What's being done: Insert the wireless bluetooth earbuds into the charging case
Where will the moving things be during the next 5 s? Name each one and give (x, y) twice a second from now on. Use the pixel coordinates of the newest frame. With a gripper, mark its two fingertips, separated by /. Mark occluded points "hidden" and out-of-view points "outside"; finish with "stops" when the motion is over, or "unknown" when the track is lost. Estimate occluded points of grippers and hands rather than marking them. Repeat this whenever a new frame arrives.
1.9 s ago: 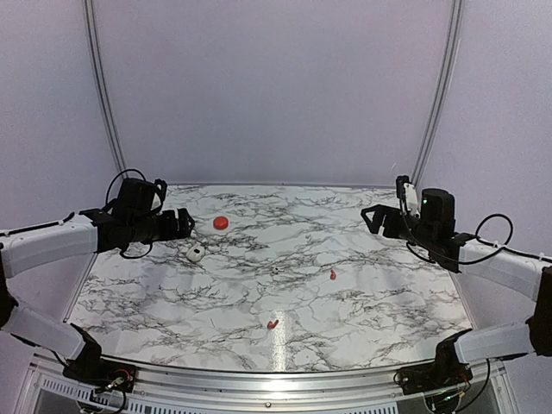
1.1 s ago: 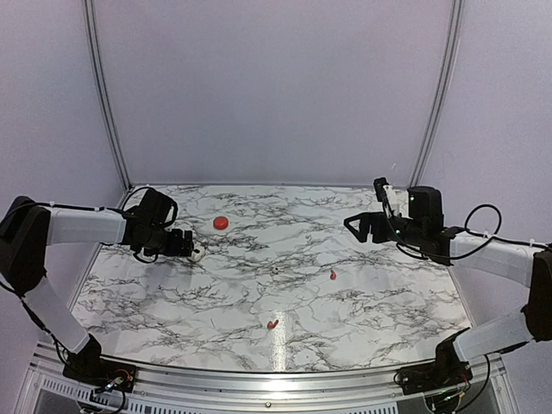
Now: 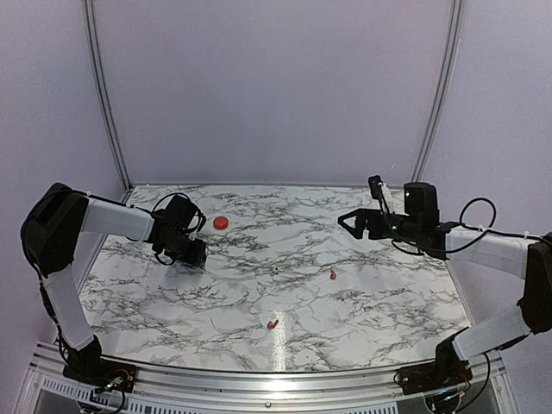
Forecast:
white charging case: hidden hidden hidden (300, 260) (299, 261) (290, 246) (278, 231) (267, 239) (266, 234) (266, 231) (262, 249)
robot's left gripper: (189, 256)/(202, 260) (214, 251)/(227, 259) (256, 257)/(265, 273) (267, 264)/(273, 284) (266, 263)/(271, 284) (234, 233)/(256, 275) (244, 239)/(255, 268) (263, 246)/(269, 261) (266, 239)/(271, 251) (268, 235)/(271, 243) (262, 250)/(265, 258)
robot's right gripper: (339, 221)/(358, 220) (337, 221)/(352, 221) (304, 247)/(309, 245) (280, 267)/(283, 264) (278, 273)/(279, 271) (283, 254)/(283, 252) (285, 235)/(283, 228) (274, 244)/(272, 236) (273, 239)/(270, 231) (273, 237)/(270, 229) (277, 242)/(272, 221)

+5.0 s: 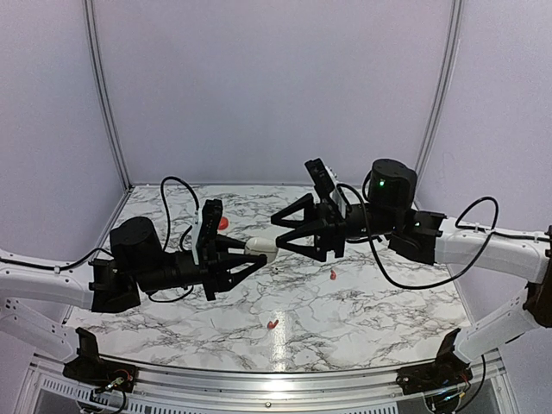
white charging case: (261, 250) (258, 249) (259, 256) (258, 262) stops
robot's left gripper: (261, 251)/(264, 259) (259, 251)/(262, 259) (257, 250)/(260, 259) (258, 265)/(260, 275) stops
robot's right gripper: (277, 242)/(272, 221) (267, 248)/(264, 227) (263, 244)/(263, 225) (268, 225)/(272, 210) (270, 250)/(266, 222) (262, 263)/(260, 245) (260, 255)/(260, 248) (258, 256)/(258, 251) (258, 255)/(258, 250) (258, 252)/(257, 248) (258, 255)/(256, 243)

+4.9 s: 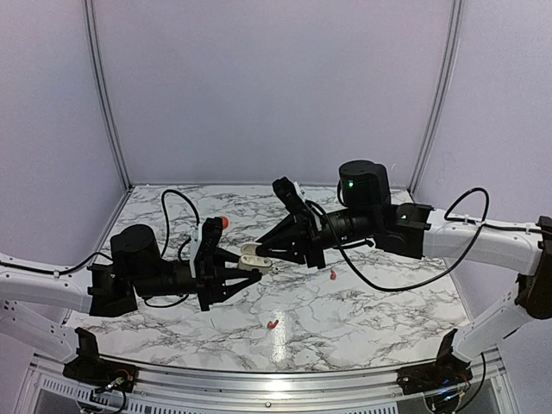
white charging case: (254, 260) (254, 261) (243, 257) (231, 254) (227, 256) stops
robot's left gripper: (258, 267)/(259, 275) (256, 268)/(258, 277) (244, 263)/(247, 270) (232, 261)/(235, 268) (229, 264)/(232, 271) stops
robot's right gripper: (257, 252)/(257, 247) (269, 238)/(267, 219) (300, 216)/(309, 211) (278, 251)/(285, 242) (271, 265)/(278, 254) (274, 272)/(279, 264) (278, 277)/(282, 269) (274, 275)/(277, 268) (284, 280)/(286, 276) (306, 316)/(308, 312) (305, 326)/(308, 318)

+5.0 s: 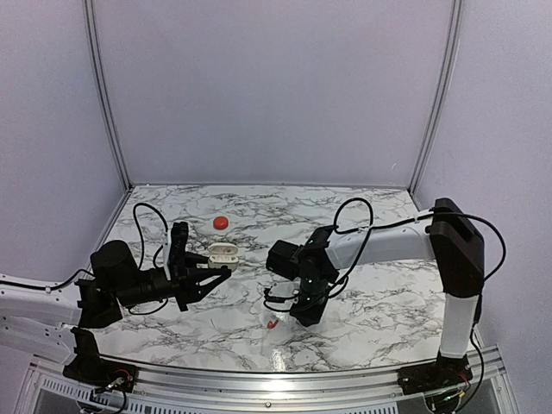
white charging case: (223, 257) (223, 257) (223, 257) (220, 254) (217, 250) (217, 240) (214, 234) stops
white earbud: hidden hidden hidden hidden (250, 219) (231, 225) (219, 230) (214, 231) hidden hidden hidden
robot's left gripper: (226, 264)/(228, 271) (226, 264)/(228, 271) (226, 264)/(228, 271) (221, 261)/(224, 269) (221, 256)/(224, 265) (224, 248)/(227, 255) (221, 240)/(224, 247) (225, 243)/(229, 250) (225, 243)/(229, 250) stops
robot's right gripper: (305, 326)/(308, 318) (306, 323)/(308, 318) (296, 308)/(298, 303) (282, 241)/(285, 237) (251, 224)/(253, 218) (230, 225)/(232, 218) (219, 235)/(221, 229) (213, 230)/(216, 225) (209, 231)/(212, 226) stops

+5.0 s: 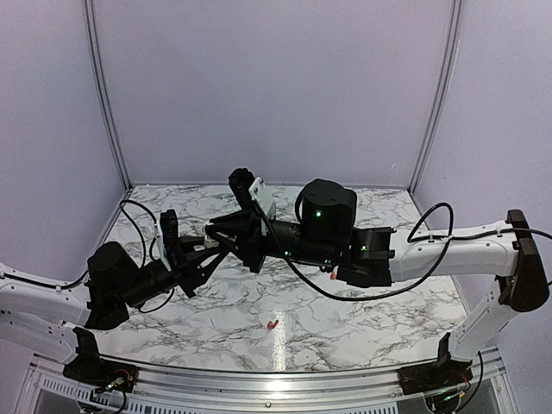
white charging case: (216, 235) (216, 236) (216, 236) (217, 237) (218, 239) (221, 246) (223, 250) (223, 250) (222, 248) (220, 241) (219, 234)
white earbud: hidden hidden hidden hidden hidden hidden hidden (216, 248) (217, 247) (215, 241) (213, 235)
robot's left gripper: (223, 239)/(227, 246) (223, 240)/(227, 246) (223, 240)/(227, 247) (223, 240)/(227, 246) (225, 245)/(229, 252) (227, 251)/(230, 259) (228, 255)/(231, 262) (229, 256)/(232, 264) (228, 253)/(231, 261) (226, 245)/(229, 252) (224, 240)/(227, 248)
robot's right gripper: (207, 230)/(210, 226) (207, 233)/(210, 228) (206, 235)/(209, 229) (207, 234)/(210, 229) (208, 238)/(211, 233) (209, 243)/(212, 238) (216, 248)/(219, 243) (215, 250)/(217, 245) (214, 256)/(218, 244) (221, 254)/(228, 233) (260, 220)/(270, 202)

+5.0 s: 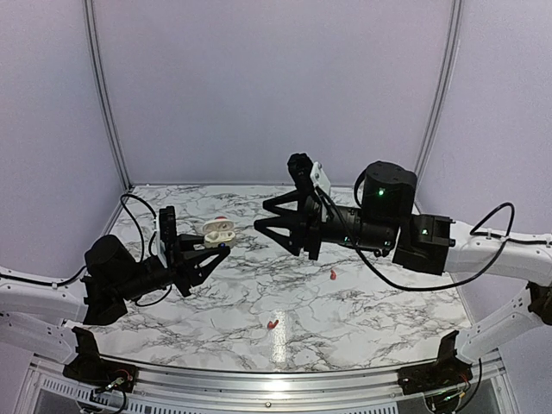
robot's right gripper: (256, 222)/(265, 204) (306, 218)/(318, 212) (310, 232)/(319, 228) (309, 234)/(315, 232) (307, 238)/(312, 236) (306, 238)/(309, 237) (303, 250)/(306, 249) (303, 227)/(308, 225) (300, 235)/(305, 232) (301, 238)/(304, 236) (303, 251)/(306, 249)

